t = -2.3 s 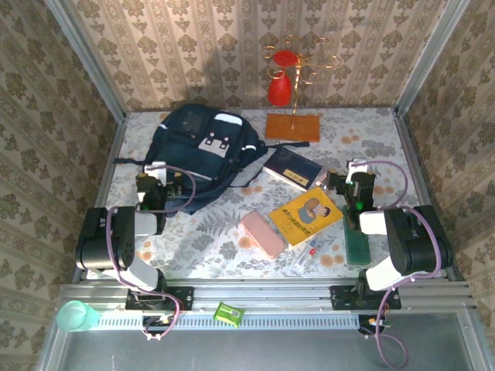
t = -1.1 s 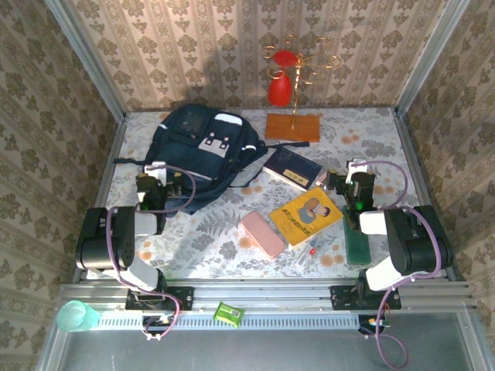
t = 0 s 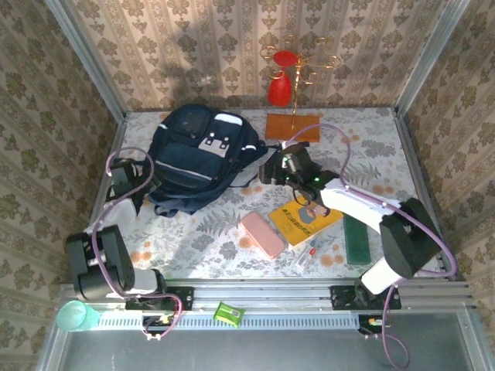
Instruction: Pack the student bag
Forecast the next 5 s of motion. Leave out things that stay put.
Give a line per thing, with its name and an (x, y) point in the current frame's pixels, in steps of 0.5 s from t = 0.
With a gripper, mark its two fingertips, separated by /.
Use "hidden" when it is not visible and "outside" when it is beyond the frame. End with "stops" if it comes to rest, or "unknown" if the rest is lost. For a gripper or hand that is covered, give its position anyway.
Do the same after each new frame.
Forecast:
navy backpack: (200, 156) (213, 157) (220, 160) (220, 160) (214, 160) (226, 161) (227, 165) (228, 167) (228, 168) (222, 164) (215, 162)
left gripper: (158, 184)/(145, 165) (186, 192)/(177, 179) (195, 190)/(187, 178) (191, 186)/(185, 178) (185, 187)/(181, 180) (189, 177)/(186, 169) (195, 145)/(192, 137) (207, 175)/(200, 163) (222, 210)/(217, 198) (225, 222)/(224, 213) (223, 222)/(221, 213)
right gripper: (261, 178)/(272, 157) (250, 184)/(257, 168) (248, 180)/(253, 168) (251, 177)/(254, 168) (241, 177)/(244, 169) (231, 189)/(232, 178) (210, 208)/(211, 196) (246, 202)/(248, 189) (266, 192)/(270, 179) (263, 183)/(270, 172) (257, 174)/(263, 165)

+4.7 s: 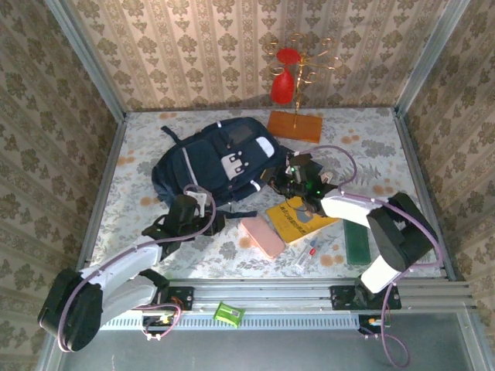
navy backpack: (217, 162) (213, 162) (210, 162) (210, 162) (212, 162) (225, 160) (231, 158) (229, 162) (233, 162) (236, 162) (240, 162)
dark blue book: (294, 168) (294, 168) (294, 168) (294, 168) (294, 168) (294, 168) (297, 166) (299, 165) (301, 164) (303, 162) (306, 160)
left gripper: (224, 223)/(222, 215) (222, 220)/(221, 212) (222, 214)/(220, 205) (223, 202)/(220, 193) (218, 198)/(216, 190) (203, 204)/(200, 198) (206, 209)/(203, 203) (224, 216)/(222, 210) (221, 213)/(220, 207) (219, 209)/(217, 205) (217, 206)/(215, 202)
right gripper: (262, 180)/(269, 170) (254, 169)/(259, 161) (248, 163)/(254, 155) (248, 162)/(254, 155) (251, 165)/(256, 158) (267, 169)/(271, 162) (276, 164)/(280, 156) (283, 160)/(286, 151) (280, 166)/(283, 158) (277, 171)/(279, 164) (275, 177)/(276, 171)

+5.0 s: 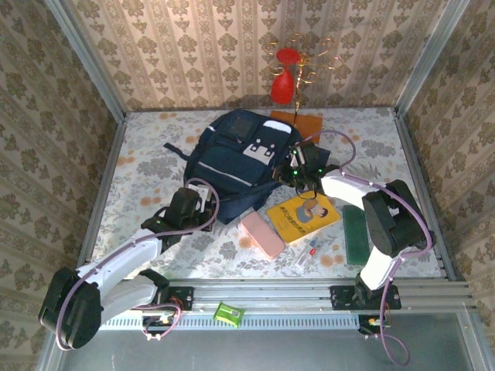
dark blue book: (306, 160) (306, 160) (306, 160) (309, 155) (309, 155) (309, 155) (309, 155) (310, 151) (310, 148) stops
pink pencil case: (262, 234) (262, 234) (262, 234) (269, 239) (270, 240) (275, 243) stops
left gripper: (217, 206)/(215, 202) (220, 213)/(218, 208) (224, 220)/(222, 214) (213, 208)/(212, 203) (216, 211)/(215, 207) (222, 215)/(220, 210) (216, 212)/(214, 206) stops
right gripper: (275, 177)/(276, 171) (266, 185)/(268, 179) (257, 194)/(259, 187) (272, 181)/(274, 174) (268, 179)/(269, 171) (258, 183)/(259, 176) (256, 179)/(258, 172) (268, 175)/(269, 169) (272, 170)/(273, 164) (274, 165)/(275, 157) (272, 178)/(273, 171)

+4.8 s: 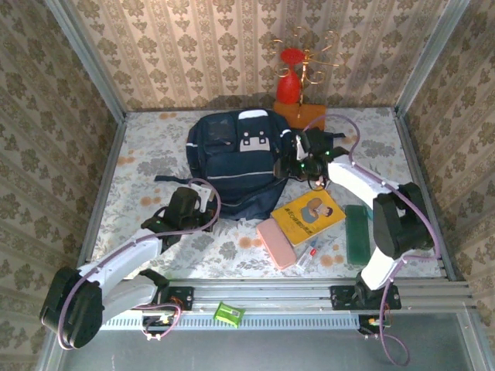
left gripper: (217, 211)/(216, 206) (214, 209)/(213, 205) (206, 209)/(205, 204) (200, 206)/(199, 198) (196, 204)/(195, 194) (202, 203)/(199, 192) (207, 202)/(201, 191) (211, 202)/(206, 192) (215, 201)/(212, 192) stops
right gripper: (275, 172)/(276, 165) (266, 187)/(268, 180) (274, 185)/(275, 178) (278, 180)/(278, 173) (281, 177)/(281, 170) (267, 184)/(267, 176) (268, 185)/(269, 177) (273, 182)/(273, 175) (278, 180)/(278, 173) stops

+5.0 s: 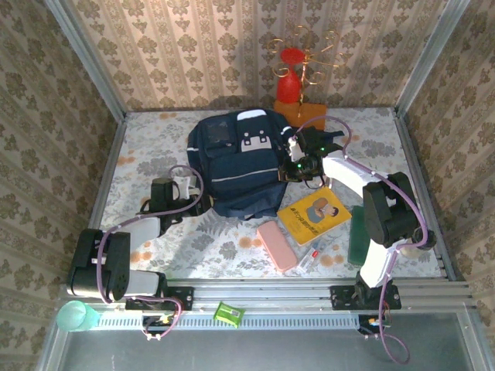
navy backpack: (238, 162) (239, 161) (239, 165) (237, 167) (237, 164) (238, 162) (238, 160) (225, 162) stops
left gripper: (213, 204)/(210, 196) (209, 206)/(207, 197) (217, 209)/(215, 200) (217, 209)/(216, 201) (205, 204)/(203, 196) (196, 198)/(194, 190) (195, 191)/(192, 184) (202, 201)/(199, 193) (208, 205)/(205, 197) (201, 205)/(198, 197) (193, 201)/(191, 194)
right gripper: (279, 178)/(279, 171) (279, 175)/(279, 169) (273, 186)/(273, 178) (274, 189)/(274, 182) (281, 184)/(280, 177) (283, 180)/(282, 172) (282, 177)/(282, 170) (269, 164)/(269, 156) (262, 186)/(262, 176) (274, 188)/(274, 181) (273, 188)/(274, 181)

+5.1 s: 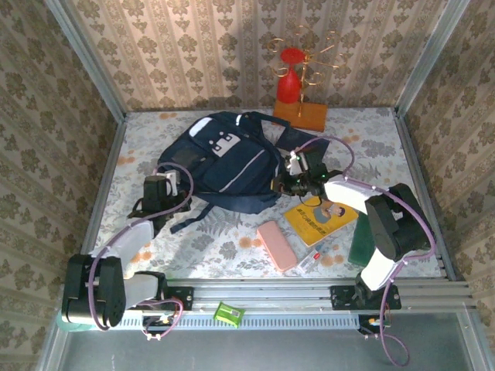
navy backpack: (222, 162) (220, 163) (219, 163) (217, 164) (215, 164) (213, 164) (210, 163) (203, 161) stops
yellow book: (320, 216) (320, 216) (320, 216) (320, 216) (320, 216) (320, 216) (320, 216) (317, 215) (308, 212) stops
left gripper: (191, 200)/(189, 193) (209, 193)/(207, 187) (228, 186)/(224, 181) (246, 179)/(241, 175) (235, 174)/(231, 168) (224, 168)/(220, 161) (226, 169)/(222, 161) (273, 194)/(269, 185) (298, 207)/(295, 198) stops
right gripper: (272, 189)/(273, 181) (274, 190)/(275, 181) (275, 191)/(277, 182) (277, 192)/(278, 182) (288, 198)/(290, 187) (300, 203)/(302, 192) (310, 210)/(313, 198) (312, 218)/(316, 205) (307, 210)/(311, 197) (312, 216)/(317, 203) (313, 213)/(319, 200)

